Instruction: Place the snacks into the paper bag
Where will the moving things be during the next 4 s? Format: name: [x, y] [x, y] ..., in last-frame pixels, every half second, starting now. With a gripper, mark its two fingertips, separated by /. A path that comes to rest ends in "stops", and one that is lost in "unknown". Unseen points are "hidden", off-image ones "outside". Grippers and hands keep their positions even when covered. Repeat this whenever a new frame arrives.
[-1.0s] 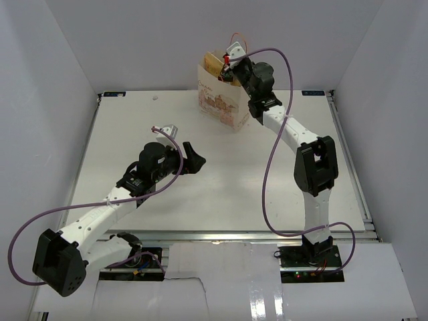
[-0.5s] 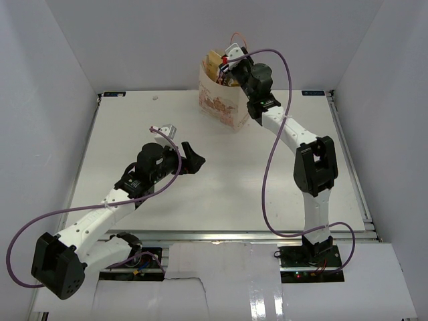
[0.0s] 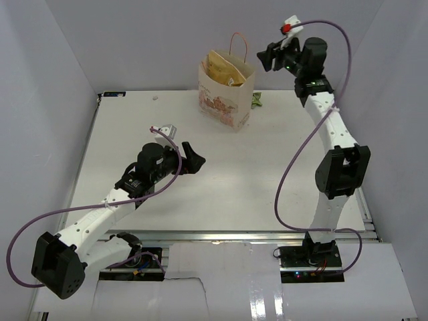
small green snack packet: [256, 100] [256, 100] [256, 100] [256, 100] [266, 105] [275, 68] [230, 49] hidden hidden
robot's left gripper: [187, 159]/[204, 159] [192, 161]/[209, 160] [192, 166]/[209, 163] [193, 166]/[210, 163] [193, 163]/[210, 160] [195, 158]/[212, 157] [196, 159]/[212, 158] [195, 160]/[212, 159] [195, 153]/[212, 153]
robot's right gripper: [257, 54]/[269, 47] [259, 96]/[272, 99] [254, 93]/[266, 96] [253, 98]/[258, 99] [262, 105]/[265, 106] [280, 61]/[283, 59] [225, 57]/[228, 54] [224, 75]/[240, 59] [294, 125]/[317, 119]

